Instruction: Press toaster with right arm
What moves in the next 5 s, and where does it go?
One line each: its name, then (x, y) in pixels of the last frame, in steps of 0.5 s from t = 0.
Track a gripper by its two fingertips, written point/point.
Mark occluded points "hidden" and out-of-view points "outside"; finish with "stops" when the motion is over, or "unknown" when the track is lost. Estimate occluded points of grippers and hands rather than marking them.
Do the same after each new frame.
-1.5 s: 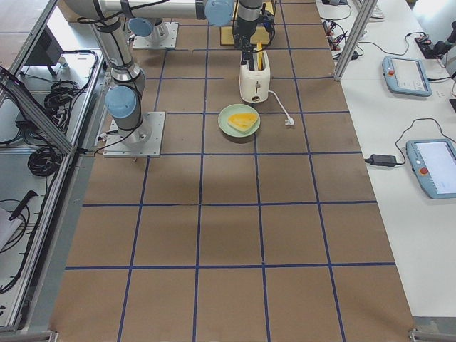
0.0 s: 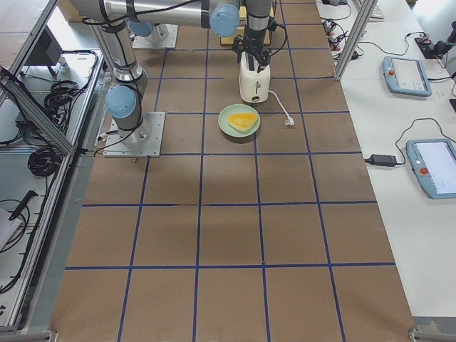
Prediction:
toaster lever: (257, 85) (257, 85) (257, 85) (257, 85) (257, 87) (257, 89) (257, 90) (257, 92) stops
black robot gripper: (258, 72)/(260, 72) (260, 76)/(262, 76) (262, 79)/(263, 79) (264, 83)/(265, 83) (261, 86)/(263, 86) (258, 88)/(260, 88) (256, 90)/(259, 90) (256, 92)/(258, 92) (256, 93)/(258, 93) stops

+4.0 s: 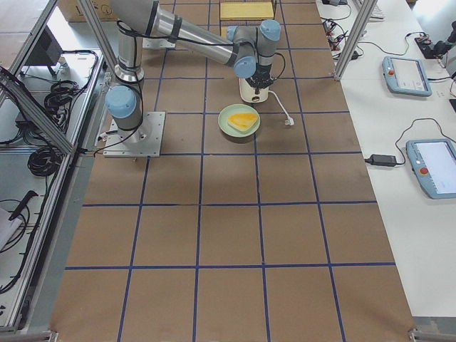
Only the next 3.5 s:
black robot gripper: (256, 93)/(258, 93) (256, 95)/(258, 95) (256, 96)/(258, 96) (260, 93)/(262, 93) (266, 82)/(268, 82) (258, 74)/(260, 74) (249, 67)/(251, 67) (243, 63)/(245, 63)

